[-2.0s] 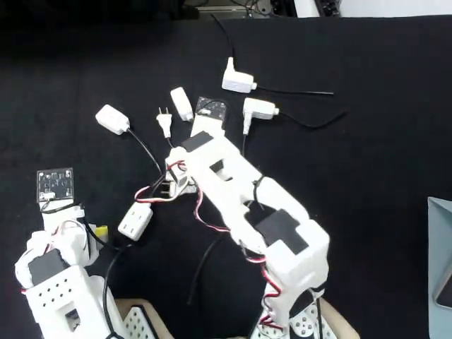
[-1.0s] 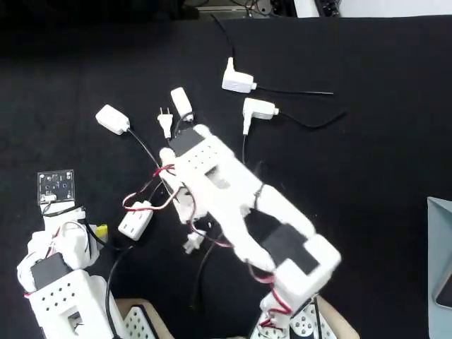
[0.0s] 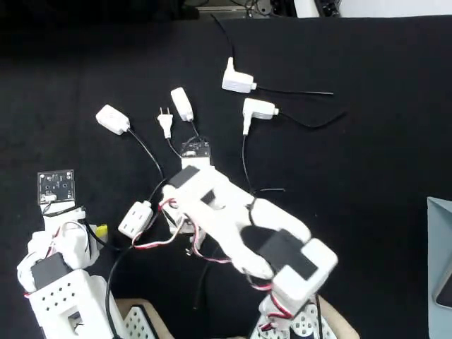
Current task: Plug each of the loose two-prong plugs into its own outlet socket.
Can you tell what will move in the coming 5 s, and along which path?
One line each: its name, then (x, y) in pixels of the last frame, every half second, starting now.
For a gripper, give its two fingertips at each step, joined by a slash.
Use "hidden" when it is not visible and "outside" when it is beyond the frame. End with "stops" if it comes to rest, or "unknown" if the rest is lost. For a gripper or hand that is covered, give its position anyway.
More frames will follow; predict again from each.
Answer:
white two-prong plug with black cord: (198, 239) (209, 221) (220, 203) (218, 217) (215, 225) (213, 224) (210, 210) (165, 194) hidden hidden hidden
left gripper: (101, 231)/(107, 227) (101, 231)/(107, 227) (101, 231)/(107, 227) (101, 231)/(108, 228) (101, 231)/(108, 228) (101, 231)/(108, 228) (98, 227)/(107, 224) (88, 186)/(121, 181) (112, 178)/(154, 182) (94, 186)/(137, 185) (47, 203)/(87, 189)
right gripper: (191, 234)/(207, 237) (202, 218)/(217, 218) (213, 202)/(227, 199) (211, 218)/(225, 212) (208, 226)/(222, 219) (207, 226)/(220, 218) (203, 212)/(216, 204) (162, 202)/(174, 194) (160, 206)/(172, 197) (152, 211)/(163, 202) (139, 217)/(150, 207)

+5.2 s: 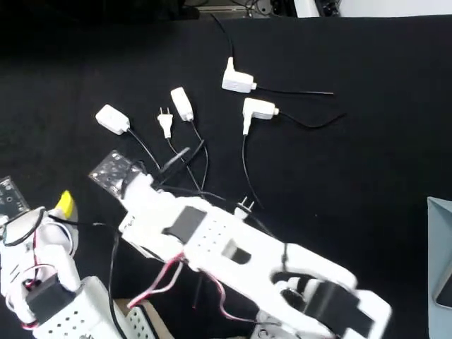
left gripper: (28, 210)/(67, 191) (30, 217)/(67, 198) (32, 222)/(68, 204) (32, 222)/(68, 204) (32, 222)/(68, 204) (32, 223)/(68, 204) (33, 223)/(69, 206) (33, 223)/(70, 206) stops
right gripper: (133, 220)/(144, 209) (133, 223)/(144, 212) (132, 225)/(143, 214) (132, 224)/(143, 213) (136, 227)/(147, 215) (137, 229)/(149, 218) (138, 223)/(149, 212) (143, 188)/(154, 178) (201, 141)/(215, 133) (231, 129)/(246, 123) (232, 147)/(245, 132)

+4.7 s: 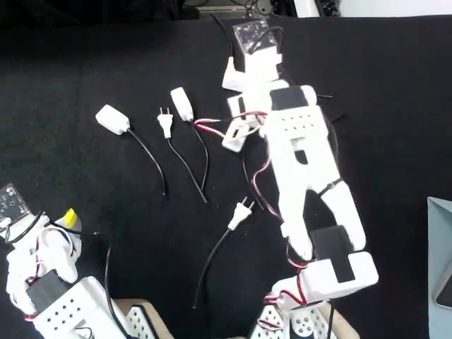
right gripper: (232, 130)/(248, 126) (232, 158)/(243, 136) (237, 217)/(236, 190) (235, 233)/(234, 209) (232, 229)/(233, 212) (230, 222)/(233, 208) (232, 214)/(239, 202) (234, 216)/(244, 204) stops

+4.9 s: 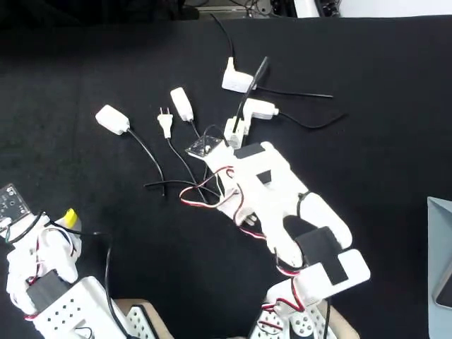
white two-prong plug with black cord: (242, 213) (241, 214) (225, 210) (187, 197) (155, 189) hidden (194, 166) (197, 166) (201, 166) stops
left gripper: (35, 225)/(72, 208) (35, 225)/(72, 208) (44, 213)/(83, 198) (68, 185)/(109, 173) (87, 162)/(131, 150) (112, 170)/(160, 172) (89, 160)/(135, 152) (93, 146)/(128, 134) (97, 131)/(120, 115) (103, 128)/(125, 109) (99, 127)/(119, 112)
right gripper: (234, 216)/(244, 205) (233, 217)/(243, 205) (218, 214)/(229, 203) (182, 206)/(195, 196) (153, 200)/(167, 189) (153, 211)/(167, 192) (190, 175)/(203, 165) (194, 175)/(207, 166) (198, 175)/(210, 166) stops

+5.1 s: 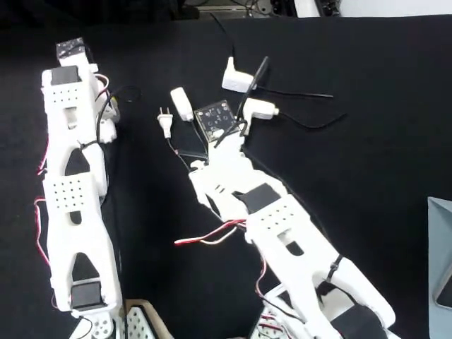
white two-prong plug with black cord: (201, 166) (201, 166) (204, 163) (208, 159) (212, 155) (219, 151) (225, 148) stops
white outlet socket with black cord: (105, 128) (110, 127) hidden hidden hidden hidden hidden hidden (129, 198) (126, 197) (120, 195)
left gripper: (96, 126)/(116, 114) (101, 122)/(123, 115) (108, 144)/(129, 141) (115, 173)/(135, 173) (126, 194)/(145, 197) (144, 203)/(162, 209) (162, 212)/(179, 221) (159, 210)/(176, 220) (136, 193)/(155, 202) (123, 185)/(144, 193) (118, 183)/(140, 190)
right gripper: (198, 174)/(211, 166) (198, 174)/(211, 166) (201, 171)/(214, 163) (205, 167)/(218, 159) (209, 163)/(223, 156) (215, 160)/(229, 153) (221, 157)/(235, 150) stops

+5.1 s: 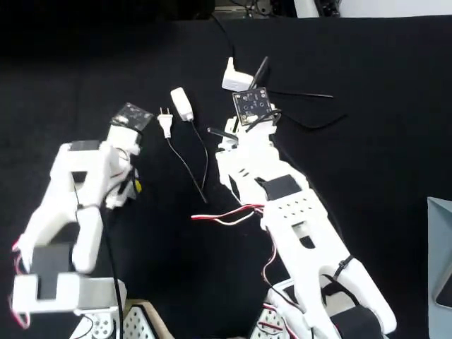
white outlet socket with black cord: (119, 194) (121, 196) (153, 220) (141, 214) (129, 209) (114, 206) (105, 204) (99, 203) (127, 199) (155, 208) (156, 207)
left gripper: (117, 183)/(139, 189) (119, 185)/(139, 194) (147, 207)/(168, 214) (137, 205)/(161, 211) (126, 203)/(152, 207) (109, 205)/(130, 198) (102, 200)/(124, 194) (97, 196)/(120, 195) (124, 189)/(145, 196) (148, 195)/(169, 203) (137, 184)/(157, 188)

